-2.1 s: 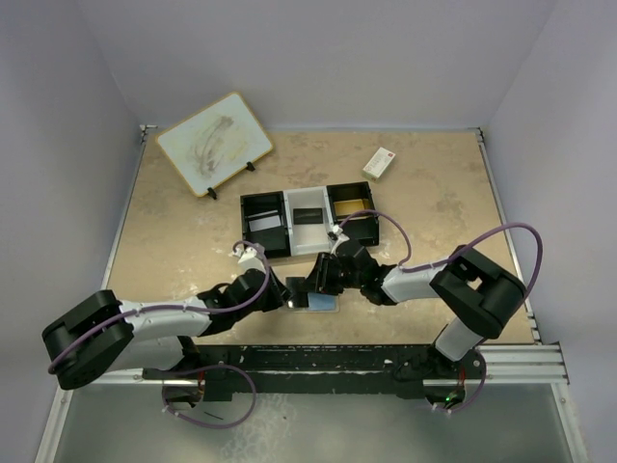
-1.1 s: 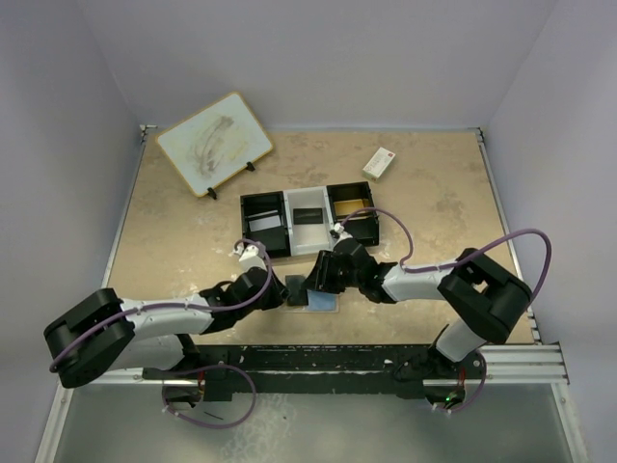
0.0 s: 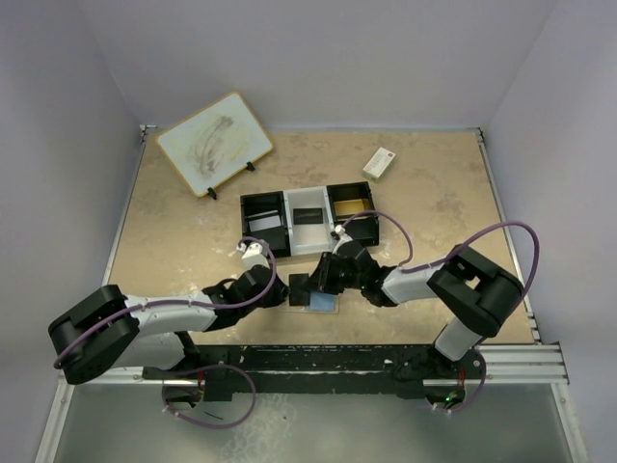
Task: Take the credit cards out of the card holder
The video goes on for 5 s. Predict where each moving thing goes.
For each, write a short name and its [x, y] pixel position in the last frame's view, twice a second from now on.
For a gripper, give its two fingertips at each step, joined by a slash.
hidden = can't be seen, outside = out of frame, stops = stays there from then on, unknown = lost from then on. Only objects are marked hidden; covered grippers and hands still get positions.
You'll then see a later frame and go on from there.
black credit card: [300, 289] [300, 291] [306, 284] [322, 253] [308, 223] hidden hidden hidden [308, 216] hidden hidden
robot's left gripper: [287, 290]/[288, 290] [287, 290]/[288, 290] [274, 295]/[279, 294] [253, 283]/[271, 280] [223, 258]/[248, 250] [189, 241]/[216, 231] [173, 244]/[201, 232] stops
robot's right gripper: [302, 287]/[305, 287] [300, 292]/[303, 293] [305, 289]/[305, 289] [325, 253]/[325, 253] [312, 221]/[312, 221] [314, 218]/[314, 218] [313, 213]/[313, 213] [314, 220]/[316, 215] [311, 214]/[311, 214] [307, 221]/[307, 221] [311, 226]/[312, 226]

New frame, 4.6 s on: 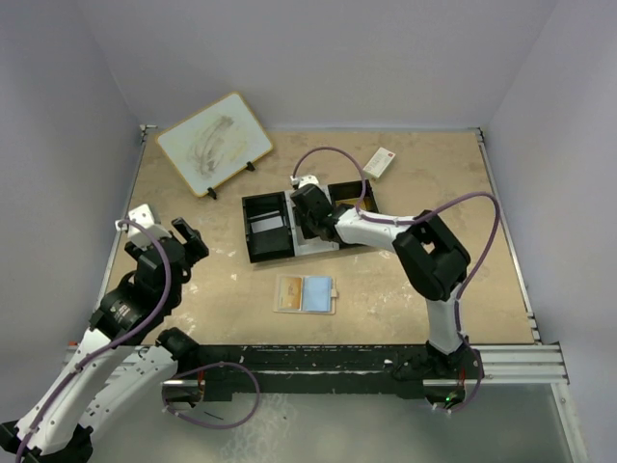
robot's left gripper: [168, 244]/[196, 231] [170, 244]/[198, 232] [170, 244]/[198, 232] [172, 244]/[200, 232] [188, 245]/[216, 236] [219, 249]/[245, 246] [254, 275]/[273, 273] [277, 290]/[283, 290] stops
robot's right gripper: [309, 228]/[309, 228] [312, 225]/[313, 224] [310, 220]/[312, 219] [310, 215]/[313, 214] [300, 240]/[306, 239] [292, 279]/[298, 279] [295, 292]/[300, 293] [297, 291]/[302, 292] [298, 290]/[303, 292] [299, 292]/[299, 292] [306, 291]/[306, 291]

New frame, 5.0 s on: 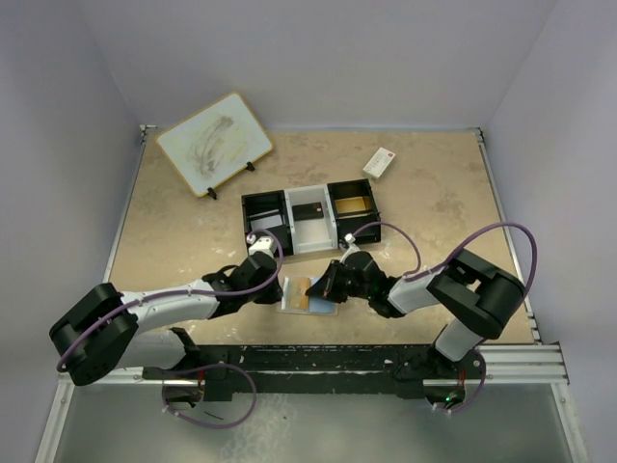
gold credit card: [299, 293] [300, 294] [302, 294] [303, 294] [303, 294] [307, 294] [309, 294] [308, 294] [307, 294] [307, 294] [323, 278]
robot's left gripper: [280, 292]/[282, 292] [277, 293]/[280, 293] [292, 283]/[296, 283] [290, 294]/[292, 294] [289, 294]/[291, 294] [289, 294]/[290, 294] [283, 290]/[287, 290] [294, 290]/[297, 291] [294, 293]/[295, 293] stops
robot's right gripper: [307, 292]/[307, 292] [310, 292]/[310, 292] [310, 292]/[310, 292] [310, 292]/[311, 293] [310, 293]/[311, 293] [318, 293]/[318, 293] [321, 292]/[321, 292] [318, 289]/[321, 291] [311, 290]/[313, 291] [309, 293]/[309, 293] [323, 282]/[323, 282]

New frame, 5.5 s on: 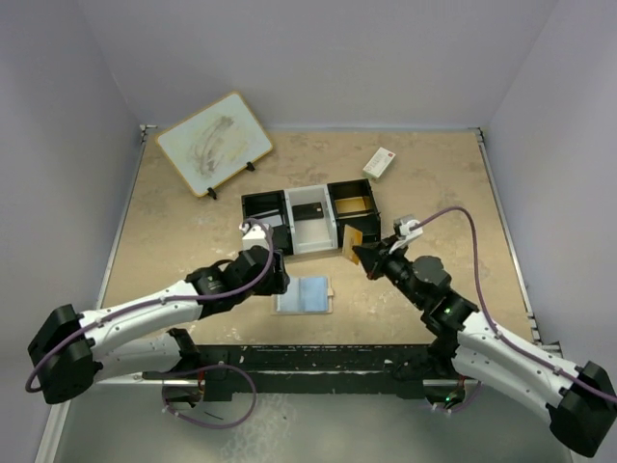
gold credit card: [352, 244] [363, 214] [351, 205] hidden hidden hidden hidden hidden [350, 206] stops
robot's left gripper: [269, 278]/[287, 279] [224, 249]/[249, 248] [200, 243]/[227, 238] stops
robot's right gripper: [354, 245]/[354, 245] [371, 197]/[371, 197] [362, 205]/[362, 205] [355, 205]/[355, 205] [349, 199]/[349, 199] [348, 205]/[349, 202] [349, 197]/[355, 187] [355, 213]/[357, 213] [356, 219]/[357, 219] [353, 212]/[355, 212] [348, 204]/[356, 203]

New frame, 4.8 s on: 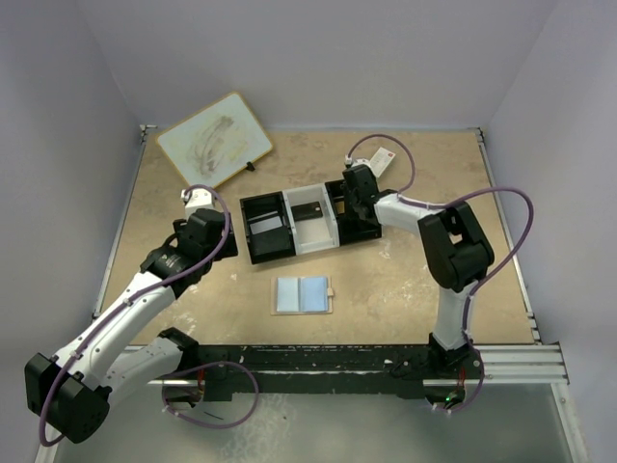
robot's left gripper: [200, 245]/[229, 240] [194, 241]/[222, 236] [168, 238]/[196, 224] [203, 246]/[229, 236] [268, 288]/[286, 284] [271, 291]/[288, 288] [276, 293]/[291, 290] [283, 294]/[292, 293] [290, 294]/[292, 293] stops
robot's right gripper: [349, 211]/[354, 210] [348, 192]/[365, 192] [367, 195]/[401, 196] [336, 239]/[360, 236] [321, 287]/[332, 287] [319, 293]/[325, 294] [321, 292]/[329, 293] [322, 294]/[329, 296] [321, 294]/[328, 296] [322, 296]/[330, 298] [315, 294]/[322, 295]

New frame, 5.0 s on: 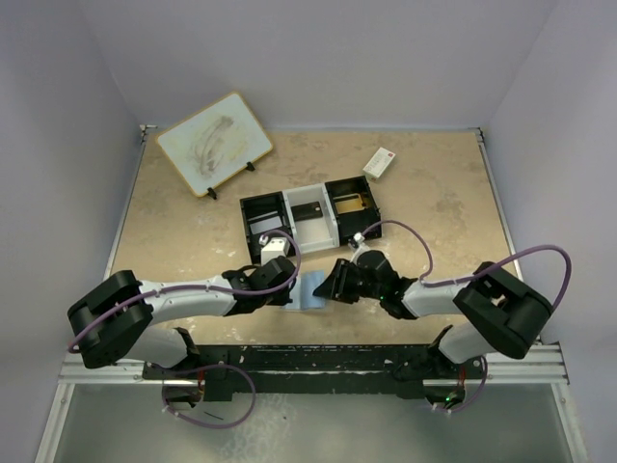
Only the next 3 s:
card holder with blue sleeves: [303, 292] [303, 291] [305, 291] [312, 291] [320, 290] stops
robot's right gripper: [314, 293]/[321, 294] [313, 290]/[313, 290] [315, 288]/[322, 288] [322, 288]/[325, 288] [326, 289]/[340, 289] [336, 289]/[342, 288] [341, 288]/[341, 288]

